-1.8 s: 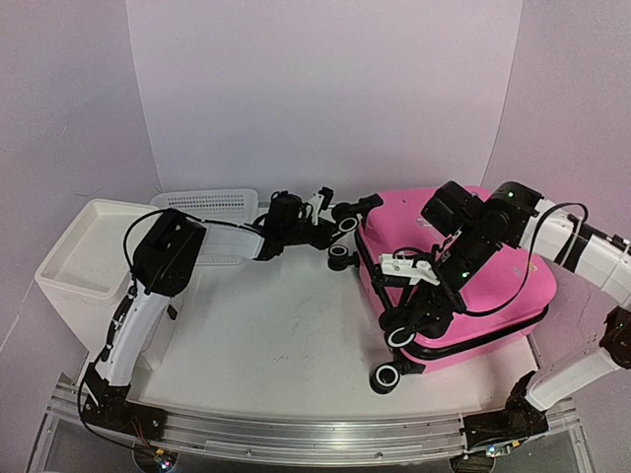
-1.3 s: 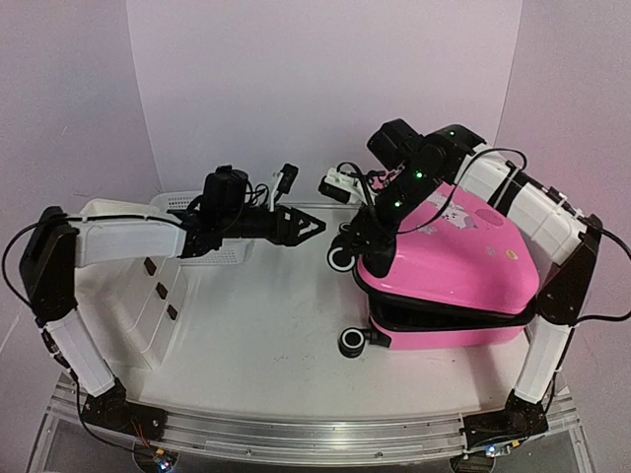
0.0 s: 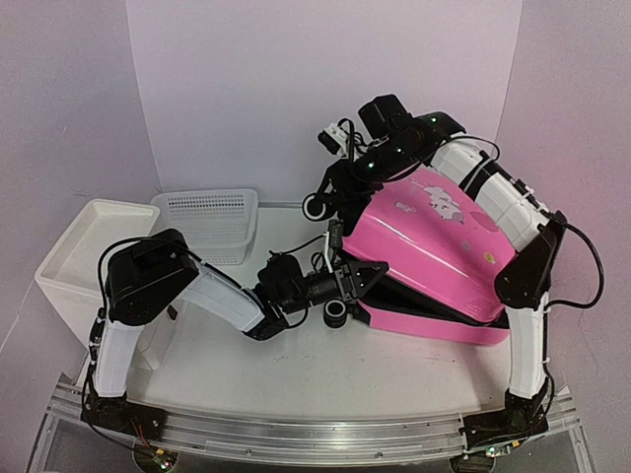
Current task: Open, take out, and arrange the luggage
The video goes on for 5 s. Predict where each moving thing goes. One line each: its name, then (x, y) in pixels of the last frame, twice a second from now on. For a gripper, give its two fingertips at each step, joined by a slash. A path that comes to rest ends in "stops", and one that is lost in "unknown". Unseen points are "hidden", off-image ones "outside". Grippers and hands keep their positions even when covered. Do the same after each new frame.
pink suitcase: (430, 258) (432, 257) (422, 244) (418, 226) (416, 220) (415, 219) (416, 218) (419, 219) (432, 231) (441, 240) (452, 243)
white spray bottle: hidden hidden hidden (416, 235) (411, 234) (410, 234) (408, 237) (409, 244) (412, 260) (413, 269) (417, 271)
frosted bottle with gold cap: hidden hidden (427, 250) (417, 245) (413, 244) (412, 244) (410, 248) (408, 255) (404, 270) (401, 277) (405, 279)
pink square compact: hidden hidden (420, 269) (411, 266) (407, 265) (406, 265) (401, 268) (393, 274) (375, 282) stops
eyeshadow palette: hidden hidden (429, 273) (421, 269) (418, 267) (417, 267) (411, 271) (403, 278) (387, 291) (380, 296) (382, 295)
robot's left gripper: (383, 264)/(387, 266) (382, 252)/(383, 253) (359, 190)/(360, 188) (357, 139)/(358, 136) (355, 129)/(356, 126) (356, 125)/(357, 123) (350, 161)/(356, 153) (346, 267)/(361, 276) (368, 333)/(381, 346) (295, 324)/(328, 331) (312, 323)/(341, 324)
robot's right gripper: (317, 200)/(331, 197) (394, 188)/(427, 181) (497, 242)/(530, 209) (492, 240)/(527, 228) (476, 198)/(503, 189) (474, 171)/(489, 165) (495, 155)/(497, 155) (513, 148)/(514, 148) (546, 170)/(547, 170) (567, 198)/(568, 198) (578, 211)/(579, 212)

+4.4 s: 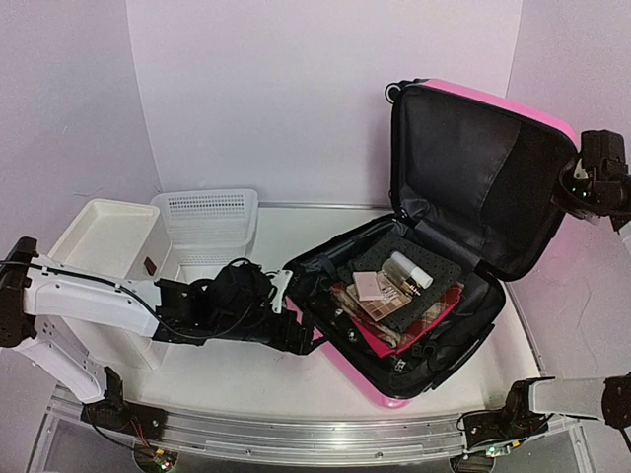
pink suitcase: (440, 239) (451, 243) (468, 241) (478, 241) stops
white spray bottle: (412, 269) (417, 271) (436, 260) (446, 254) stops
frosted bottle with gold cap: (400, 277) (404, 278) (424, 265) (432, 257) (431, 255) (429, 255) (429, 255) (429, 255) (429, 255) hidden (429, 255)
pink square compact: (368, 286) (371, 283) (390, 265) (399, 252) (398, 249) (396, 247) (395, 247) (395, 247) (395, 247) hidden hidden
eyeshadow palette: (380, 296) (382, 295) (399, 276) (406, 263) (405, 260) (403, 259) (403, 259) (403, 259) (403, 259) hidden hidden
robot's left gripper: (299, 326)/(331, 333) (308, 326)/(338, 327) (338, 289)/(363, 290) (341, 262)/(364, 265) (339, 255)/(363, 263) (330, 229)/(356, 241) (292, 236)/(320, 254) (187, 215)/(225, 232) (129, 233)/(159, 239) (138, 242)/(150, 245) (153, 245)/(159, 246)
robot's right gripper: (567, 197)/(568, 197) (578, 211)/(579, 211) (593, 217)/(595, 218) (598, 226)/(600, 227) (599, 224)/(610, 233) (596, 219)/outside (569, 241)/(608, 255) (502, 248)/(522, 255) (478, 240)/(492, 260) (345, 319)/(375, 298) (224, 343)/(249, 315)

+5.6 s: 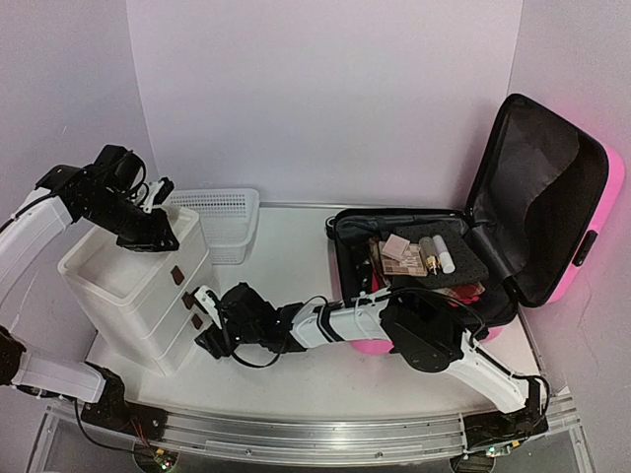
white three-drawer cabinet: (141, 289) (143, 289) (152, 294) (159, 297) (160, 298) stops
white spray bottle: (444, 253) (444, 253) (444, 253) (444, 253) (444, 253) (444, 253) (445, 254) (447, 252) (381, 251) (277, 325) (229, 322)
robot's left gripper: (172, 248)/(178, 248) (174, 248)/(179, 248) (175, 248)/(180, 248) (177, 248)/(181, 248) (179, 247)/(183, 247) (179, 247)/(184, 247) (179, 247)/(184, 247) (180, 247)/(184, 247) (180, 246)/(185, 246) (182, 246)/(187, 246) (186, 246)/(190, 246)
robot's right gripper: (199, 342)/(216, 324) (200, 327)/(201, 327) (246, 336)/(247, 334) (288, 326)/(320, 295) (434, 250)/(464, 247) (438, 253)/(454, 252) (440, 254)/(453, 253) (441, 255)/(452, 254) (400, 216)/(408, 210) (279, 335)/(270, 322) (232, 323)/(223, 312)

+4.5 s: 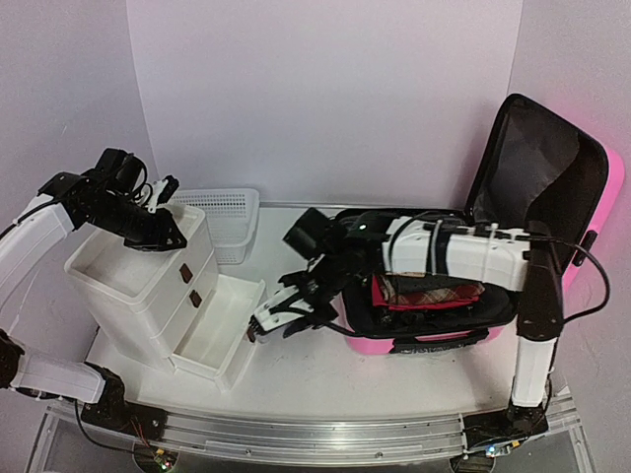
white three-drawer cabinet: (163, 297) (165, 297) (169, 298) (170, 298) (180, 299) (182, 298) (179, 296) (175, 291) (172, 286) stops
white spray bottle: (279, 325) (229, 321) (227, 333) (220, 339) (218, 338) (220, 339) (227, 339) hidden hidden hidden hidden
robot's left gripper: (182, 246)/(186, 246) (185, 246)/(189, 246) (193, 247)/(196, 247) (194, 247)/(195, 247) (199, 249)/(201, 248) stops
robot's right gripper: (286, 333)/(277, 320) (234, 324)/(225, 313) (229, 329)/(219, 320) (227, 337)/(213, 326) (256, 349)/(221, 321) (281, 347)/(286, 301) (266, 353)/(296, 325) (230, 337)/(261, 312) (235, 352)/(254, 321) (204, 314)/(224, 287) (212, 312)/(224, 296)

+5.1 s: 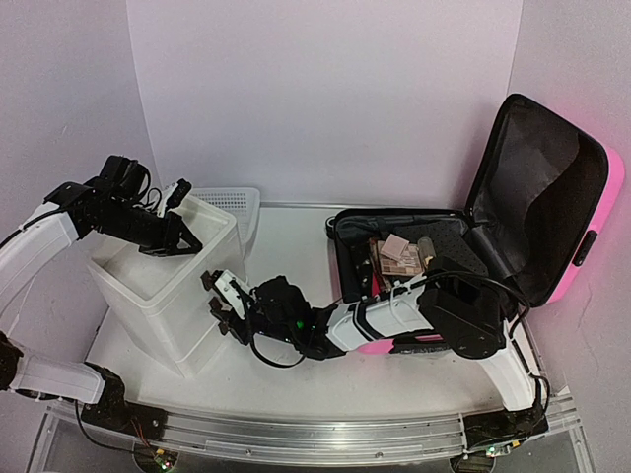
white three-drawer cabinet: (169, 284) (172, 286) (179, 289) (185, 293) stops
frosted bottle with gold cap: (428, 255) (428, 255) (428, 255) (428, 255) (428, 255) (428, 256) (430, 256) (402, 265) (321, 300) (252, 305) (242, 305)
robot's right gripper: (214, 311)/(224, 299) (222, 314)/(222, 313) (261, 338)/(261, 338) (280, 361)/(297, 335) (393, 249)/(433, 235) (428, 254)/(451, 254) (426, 257)/(438, 257) (421, 233)/(432, 231) (336, 307)/(328, 291) (260, 308)/(248, 294) (240, 307)/(228, 294)

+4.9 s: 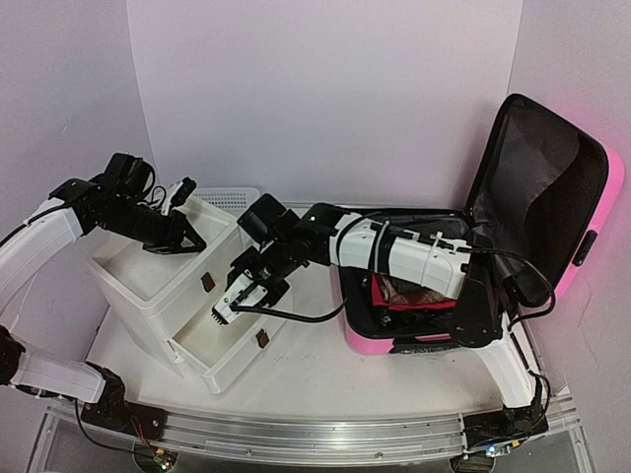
white three-drawer cabinet: (185, 293) (185, 293) (185, 293) (185, 293) (185, 293) (185, 292) (181, 289) (167, 281) (161, 277) stops
frosted bottle with gold cap: (242, 304) (243, 310) (244, 311) (244, 313) (251, 316) (256, 316) (252, 313) (235, 307) (224, 301) stops
robot's left gripper: (201, 248)/(204, 247) (201, 248)/(203, 248) (201, 248)/(203, 248) (201, 248)/(204, 248) (201, 248)/(203, 248) (201, 248)/(204, 248) (199, 247)/(201, 247) (188, 241)/(191, 241) (178, 236)/(196, 237) (176, 232)/(193, 237) (188, 237)/(193, 238)
robot's right gripper: (241, 305)/(230, 293) (240, 311)/(228, 300) (243, 313)/(230, 301) (242, 311)/(226, 295) (286, 299)/(275, 277) (287, 308)/(302, 288) (270, 325)/(294, 307) (248, 325)/(277, 308) (233, 304)/(266, 288) (243, 294)/(278, 277) (263, 303)/(297, 284)

